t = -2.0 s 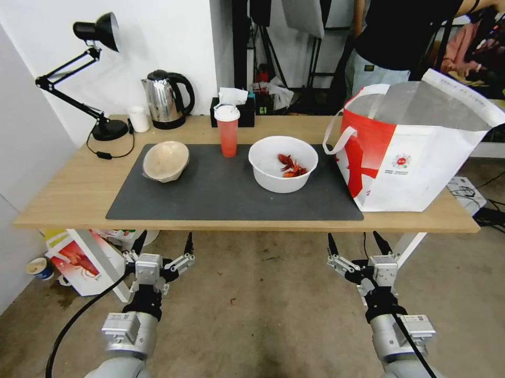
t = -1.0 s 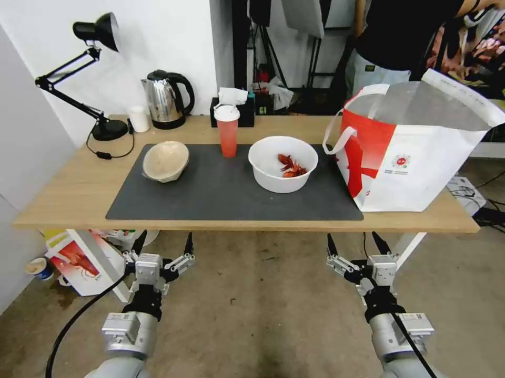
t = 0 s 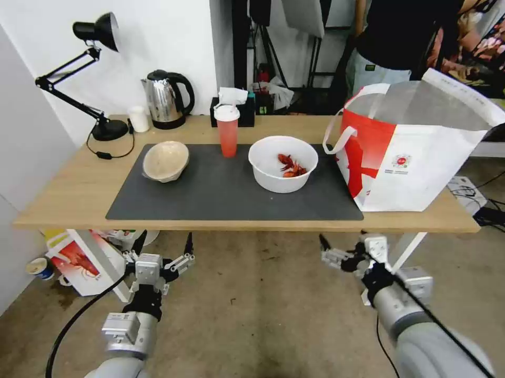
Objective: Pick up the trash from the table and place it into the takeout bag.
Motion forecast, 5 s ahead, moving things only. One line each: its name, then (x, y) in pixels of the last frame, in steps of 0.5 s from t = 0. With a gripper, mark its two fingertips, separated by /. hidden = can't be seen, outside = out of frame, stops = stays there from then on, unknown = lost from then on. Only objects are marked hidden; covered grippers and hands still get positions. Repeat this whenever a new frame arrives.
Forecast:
robot's right gripper: (363, 228)/(323, 232) (374, 220)/(331, 225) (354, 163)/(314, 179) (313, 137)/(283, 158) (279, 119)/(255, 140) (258, 124)/(238, 145) (256, 134)/(237, 156) (271, 129)/(254, 152) (282, 129)/(264, 152) (281, 140)/(263, 163) (284, 148)/(267, 170)

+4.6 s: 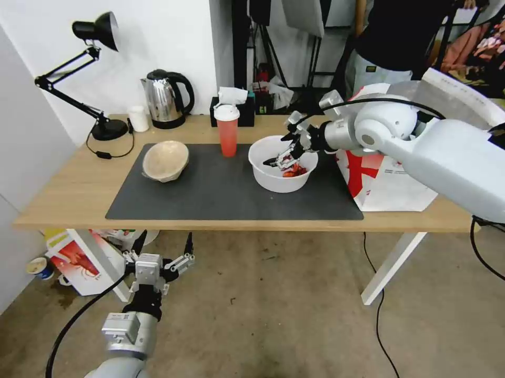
robot's right gripper: (281, 141)/(264, 164) (285, 150)/(268, 171) (287, 155)/(270, 176) (287, 156)/(271, 178) (288, 156)/(273, 180) (287, 160)/(273, 184) (290, 163)/(277, 187) (294, 165)/(282, 190) (295, 168)/(283, 192) stops

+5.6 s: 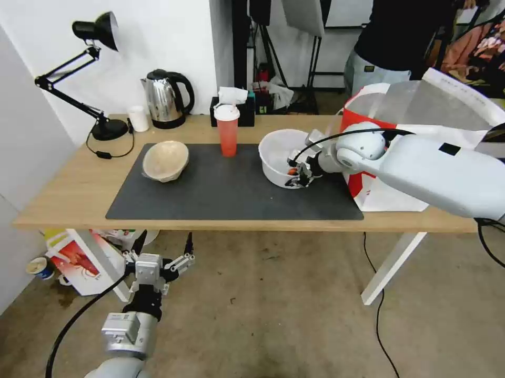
white plastic bowl with crayfish shells: (291, 159) (302, 158) (301, 151) (292, 122) (292, 70) (293, 51) (294, 41) (303, 41) (334, 51) (367, 57) (387, 68)
robot's right gripper: (288, 181)/(287, 184) (287, 180)/(287, 181) (281, 170)/(281, 170) (269, 138)/(269, 138) (266, 85)/(266, 85) (271, 66)/(270, 67) (266, 57)/(266, 57) (278, 61)/(277, 61) (311, 71)/(311, 71) (340, 73)/(340, 73) (361, 80)/(361, 80)

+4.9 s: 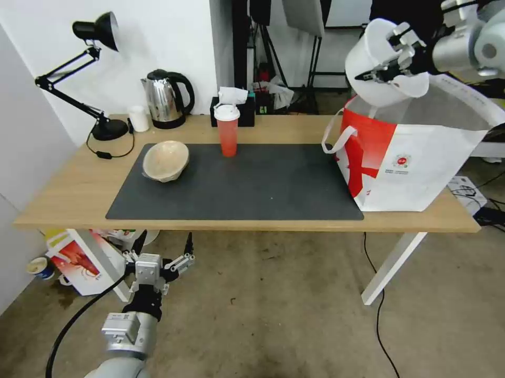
white plastic bowl with crayfish shells: (385, 64) (394, 81) (397, 93) (387, 118) hidden hidden hidden hidden hidden hidden hidden
robot's right gripper: (358, 77)/(357, 77) (368, 95)/(368, 95) (369, 104)/(369, 104) (371, 97)/(364, 101) (378, 89)/(356, 100) (382, 69)/(354, 82) (395, 18)/(363, 24) outside (419, 24)/(371, 30) (400, 97)/(354, 105) (368, 133)/(326, 143)

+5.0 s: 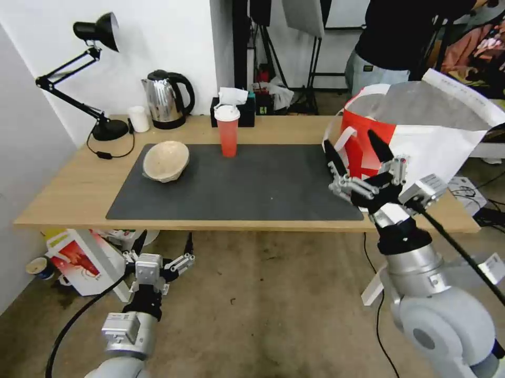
robot's right gripper: (368, 133)/(326, 143) (362, 181)/(320, 189) (378, 198)/(333, 203) (387, 214)/(342, 216) (375, 226)/(332, 230) (371, 237)/(329, 240) (372, 244)/(329, 245) (373, 243)/(331, 244) (374, 242)/(332, 242) (362, 203)/(321, 207) (345, 186)/(306, 194)

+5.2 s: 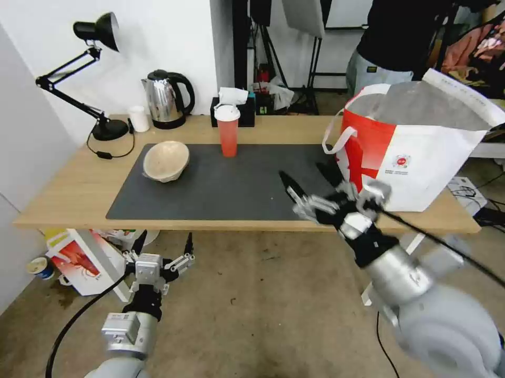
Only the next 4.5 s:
robot's right gripper: (325, 174)/(290, 182) (287, 121)/(255, 126) (273, 110)/(242, 112) (255, 106)/(225, 108) (250, 112)/(220, 115) (253, 106)/(224, 108) (250, 107)/(221, 107) (246, 103)/(217, 105) (242, 108)/(214, 112) (246, 114)/(219, 120)

